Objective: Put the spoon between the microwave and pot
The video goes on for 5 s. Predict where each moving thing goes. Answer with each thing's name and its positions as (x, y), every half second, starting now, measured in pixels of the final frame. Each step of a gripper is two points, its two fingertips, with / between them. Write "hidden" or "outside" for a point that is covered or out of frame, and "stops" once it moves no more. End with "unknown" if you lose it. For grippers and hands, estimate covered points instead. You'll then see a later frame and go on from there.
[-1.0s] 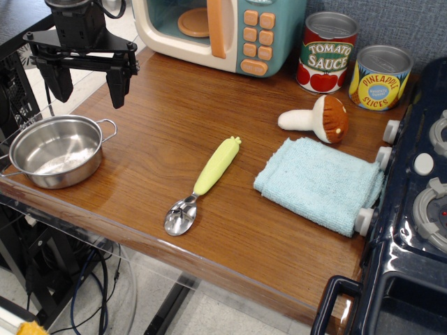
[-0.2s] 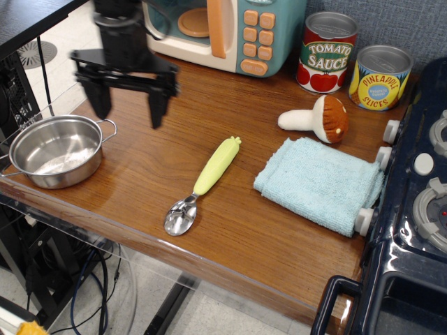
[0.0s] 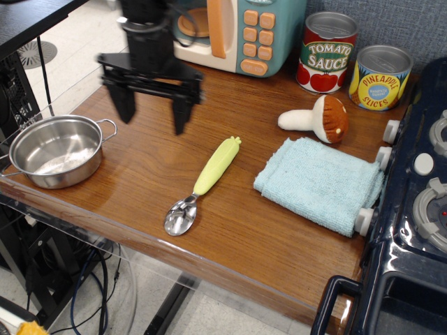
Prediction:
green-handled spoon: (203, 186) (203, 186) (203, 186) (200, 185) (186, 180) (164, 109) (135, 61) (115, 75) (113, 91) stops
black gripper: (126, 123)/(179, 134) (161, 155)/(209, 171) (183, 177)/(227, 195) (194, 179)/(217, 187) (180, 172)/(203, 181) (158, 103)/(180, 111) (130, 57)/(150, 64) (110, 72)/(129, 80) (108, 88)/(126, 95) (99, 83)/(130, 96) (89, 57)/(130, 68)

